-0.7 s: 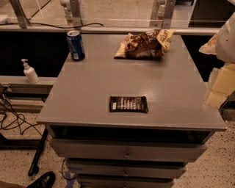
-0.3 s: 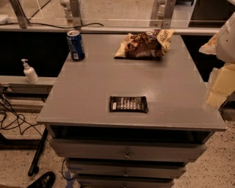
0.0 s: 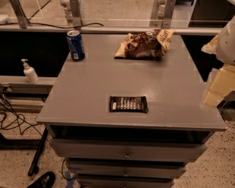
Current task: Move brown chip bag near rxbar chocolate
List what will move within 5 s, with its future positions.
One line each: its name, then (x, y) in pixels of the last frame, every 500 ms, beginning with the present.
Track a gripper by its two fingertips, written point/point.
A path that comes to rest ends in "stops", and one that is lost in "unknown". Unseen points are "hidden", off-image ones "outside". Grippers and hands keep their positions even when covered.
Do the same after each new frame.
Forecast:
brown chip bag: (145, 45) (145, 45) (145, 45) (145, 45) (145, 45) (144, 44) (142, 42) (142, 43) (142, 46) (143, 52) (145, 61)
robot gripper with yellow padded fingers: (205, 107)/(203, 49) (197, 96)/(201, 44) (190, 80)/(196, 33) (179, 65)/(186, 23) (168, 58)/(178, 18) (158, 53)/(170, 20) (152, 48)/(163, 28) (156, 43)/(158, 37) (157, 45)/(158, 41) (158, 51)/(159, 46) (161, 60)/(161, 55)

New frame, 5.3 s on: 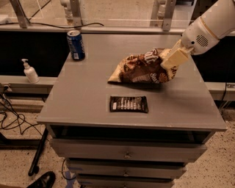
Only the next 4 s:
brown chip bag: (146, 68) (148, 74) (150, 78) (151, 80) (152, 82) (152, 83) (151, 81) (150, 79) (150, 78)
robot gripper with yellow padded fingers: (163, 66)/(163, 60) (166, 72)/(167, 66) (169, 77)/(169, 70) (170, 80)/(171, 74) (172, 84)/(172, 77) (173, 87)/(174, 78) (172, 90)/(175, 76) (175, 96)/(179, 69) (184, 95)/(192, 56)

